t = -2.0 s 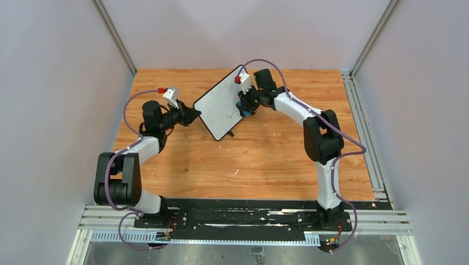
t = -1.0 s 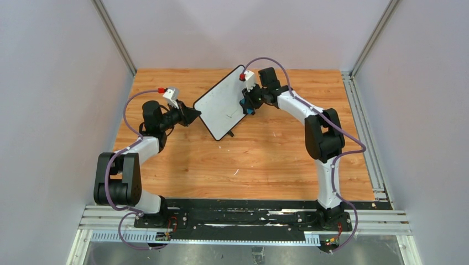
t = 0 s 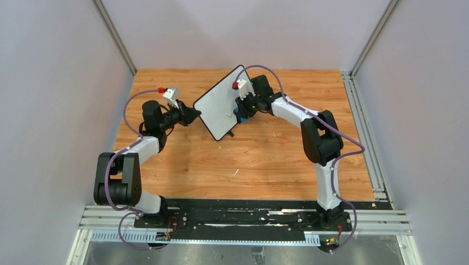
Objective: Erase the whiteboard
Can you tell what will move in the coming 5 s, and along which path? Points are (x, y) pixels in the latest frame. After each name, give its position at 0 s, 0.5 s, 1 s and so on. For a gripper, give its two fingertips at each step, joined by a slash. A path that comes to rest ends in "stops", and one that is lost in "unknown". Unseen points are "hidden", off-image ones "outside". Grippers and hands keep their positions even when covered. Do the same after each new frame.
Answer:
blue eraser: (240, 116) (237, 119) (242, 111) (240, 120) (238, 119) (237, 118) (236, 120) (240, 116) (238, 117) (233, 120) (231, 120)
right gripper: (239, 120)/(243, 114) (236, 123)/(240, 117) (241, 116)/(245, 110) (238, 125)/(242, 119) (236, 123)/(241, 117) (235, 122)/(240, 117) (235, 124)/(239, 118) (237, 121)/(242, 116) (237, 122)/(241, 116) (231, 124)/(236, 119) (229, 124)/(234, 118)

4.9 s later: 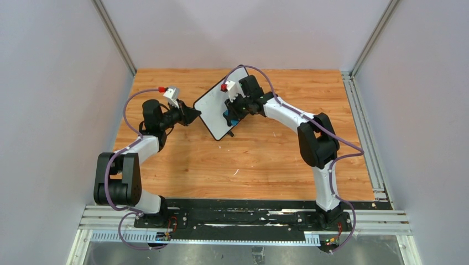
blue eraser: (231, 118) (233, 124) (232, 118) (236, 116) (246, 107) (268, 108) (292, 120) (294, 140) (291, 143) (284, 145) (284, 146)
right gripper: (229, 122)/(233, 116) (232, 129)/(236, 123) (231, 124)/(235, 118) (235, 121)/(239, 115) (244, 113)/(249, 107) (266, 113)/(271, 107) (289, 125)/(295, 119) (292, 144)/(298, 138) (289, 146)/(295, 140) (286, 144)/(294, 140) (286, 141)/(295, 137)

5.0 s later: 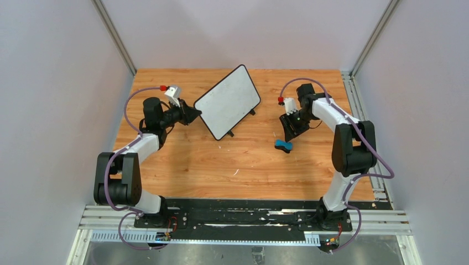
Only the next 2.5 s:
left gripper: (202, 111)/(201, 114) (202, 119)/(201, 121) (201, 121)/(199, 125) (188, 124)/(184, 136) (180, 122)/(179, 141) (177, 122)/(178, 143)
right gripper: (287, 141)/(295, 137) (287, 141)/(295, 137) (287, 141)/(295, 137) (297, 134)/(304, 132) (303, 132)/(310, 130) (306, 132)/(312, 130)

